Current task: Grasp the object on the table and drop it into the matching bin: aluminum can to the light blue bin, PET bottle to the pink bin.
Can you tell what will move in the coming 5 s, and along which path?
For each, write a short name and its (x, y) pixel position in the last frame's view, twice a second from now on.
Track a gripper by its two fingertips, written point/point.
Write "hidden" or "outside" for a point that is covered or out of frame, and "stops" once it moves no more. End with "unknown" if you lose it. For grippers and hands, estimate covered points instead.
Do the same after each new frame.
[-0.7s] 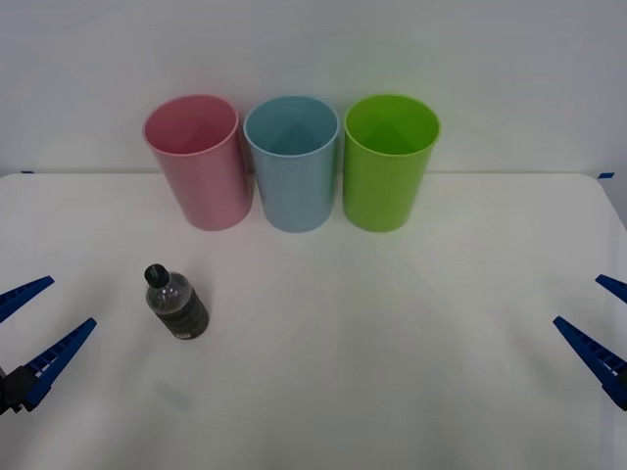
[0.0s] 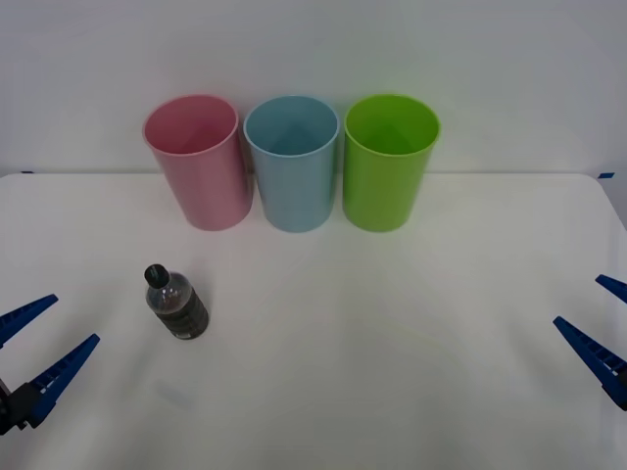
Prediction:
PET bottle with black cap: (177, 304) (177, 304) (177, 304) (177, 304) (177, 304) (177, 304) (177, 304) (176, 303) (168, 304) (110, 291) (59, 236)
robot's left gripper: (92, 342)/(54, 305) (100, 377)/(56, 338) (127, 376)/(82, 342) (158, 356)/(113, 327) (183, 334)/(137, 309) (201, 317)/(157, 293) (212, 308)/(169, 284) (204, 304)/(175, 288) (189, 300)/(179, 294) (135, 284)/(125, 278) (79, 226)/(68, 222)

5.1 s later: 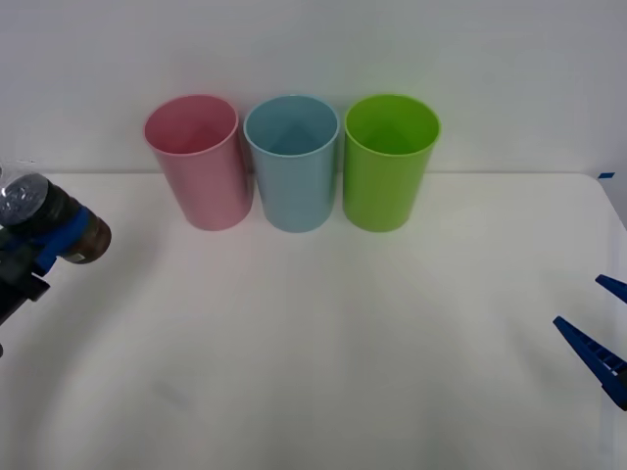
PET bottle with black cap: (48, 216) (62, 154) (93, 102) (136, 69) (169, 53) (174, 54) (203, 133) (215, 165) stops
robot's left gripper: (79, 207)/(68, 203) (83, 145)/(71, 141) (127, 102)/(115, 99) (161, 67)/(149, 64) (192, 56)/(180, 53) (199, 59)/(180, 54) (213, 66)/(163, 55) (177, 94)/(129, 84) (124, 131)/(75, 120) (84, 196)/(36, 176) (63, 263)/(18, 234)

